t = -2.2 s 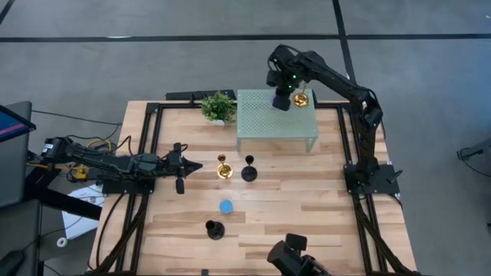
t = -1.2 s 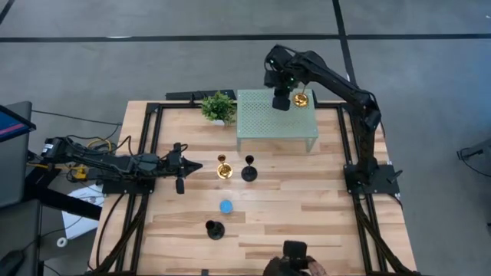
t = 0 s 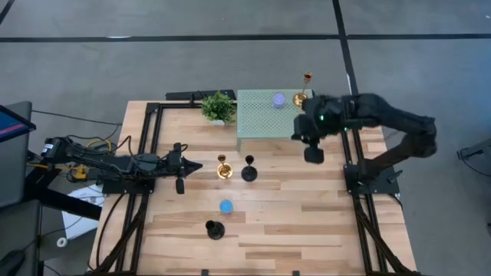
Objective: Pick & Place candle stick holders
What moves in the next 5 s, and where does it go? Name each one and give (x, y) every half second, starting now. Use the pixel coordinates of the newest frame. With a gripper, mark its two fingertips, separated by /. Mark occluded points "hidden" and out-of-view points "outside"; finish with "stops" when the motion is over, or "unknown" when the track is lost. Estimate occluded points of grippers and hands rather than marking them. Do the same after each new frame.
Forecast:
robot's left gripper: (203, 165)/(203, 166) (203, 165)/(203, 166) (203, 165)/(203, 166) (203, 165)/(203, 166) (203, 165)/(203, 165) (205, 170)/(205, 171) (207, 170)/(207, 174) (210, 171)/(210, 178) (205, 201)/(203, 205) (203, 211)/(202, 214) (208, 220)/(208, 220)
robot's right gripper: (292, 138)/(292, 137) (297, 157)/(297, 157) (293, 163)/(293, 163) (292, 168)/(292, 168) stops

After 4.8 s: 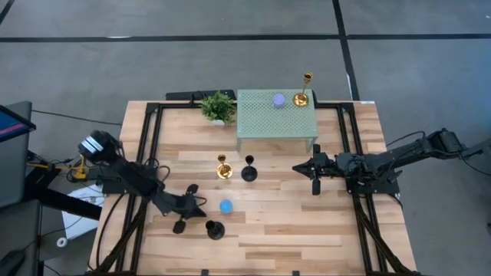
tall black candlestick holder: (215, 229) (215, 229) (215, 229) (215, 229) (215, 229) (215, 228) (217, 221) (220, 212) (224, 192) (234, 155) (243, 118)
robot's left gripper: (206, 216)/(206, 217) (204, 227)/(204, 228) (208, 222)/(207, 224) (214, 221)/(211, 230) (220, 224)/(216, 236) (221, 224)/(219, 230) (222, 220)/(222, 222) (225, 219)/(225, 220) (226, 189)/(226, 190) (230, 142)/(230, 143) (249, 103)/(249, 103)

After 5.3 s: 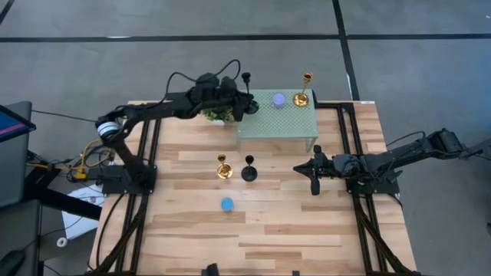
robot's left gripper: (253, 96)/(253, 97) (258, 89)/(258, 89) (257, 91)/(257, 92) (256, 94)/(256, 95) (255, 94)/(255, 95) (254, 90)/(257, 96) (247, 93)/(249, 99) (233, 120)/(233, 124) (213, 156)/(213, 156) (207, 170)/(207, 170) (206, 167)/(206, 167)

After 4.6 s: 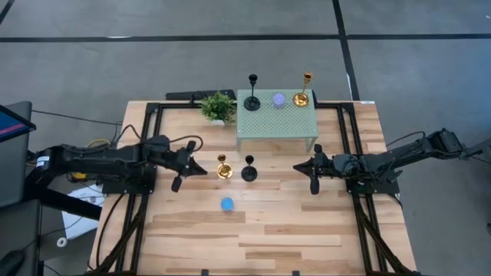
short gold candlestick holder: (224, 168) (224, 168) (224, 168) (224, 168) (224, 168) (224, 168) (224, 167) (224, 165) (222, 163) (224, 156) (229, 149)
robot's left gripper: (207, 173)/(207, 173) (206, 167)/(206, 167) (207, 170)/(207, 171) (211, 168)/(211, 174) (220, 166)/(220, 173) (227, 167)/(227, 173) (228, 167)/(228, 170) (228, 167)/(228, 167) (227, 165)/(227, 165) (226, 159)/(226, 159) (232, 147)/(232, 148)

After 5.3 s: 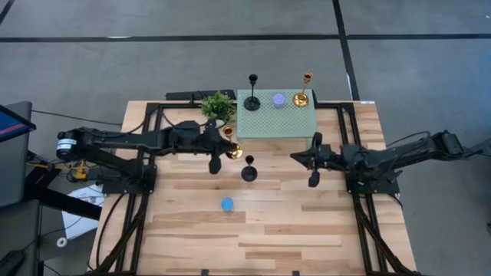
short gold candlestick holder: (232, 145) (250, 147) (254, 148) (255, 148) (255, 146) (255, 146) (255, 146) (255, 146) (266, 139) (283, 127) (297, 119)
robot's left gripper: (237, 145)/(237, 146) (254, 148)/(254, 149) (259, 149)/(259, 150) (259, 149)/(259, 150) (259, 147)/(259, 147) (259, 147)/(259, 148) (258, 147)/(258, 148) (258, 146)/(258, 149) (249, 144)/(249, 146) (237, 145)/(237, 147) (237, 145)/(237, 146)
robot's right gripper: (290, 156)/(290, 156) (280, 147)/(281, 143) (258, 144)/(260, 136) (252, 144)/(253, 138) (263, 149)/(263, 143) (252, 145)/(253, 139) (251, 142)/(251, 140) (252, 140)/(252, 139) (257, 135)/(257, 135) (281, 122)/(281, 122) (298, 112)/(298, 112)

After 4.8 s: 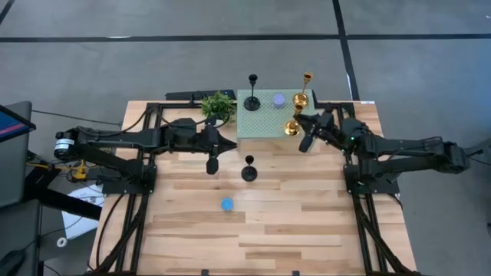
short gold candlestick holder: (294, 122) (301, 113) (305, 111) (301, 111) stops
robot's right gripper: (294, 115)/(294, 115) (301, 107)/(301, 107) (304, 105)/(304, 105) (300, 105)/(300, 105) (300, 109)/(302, 108) (303, 111)/(305, 109) (304, 137)/(306, 135) (301, 152)/(301, 149) stops

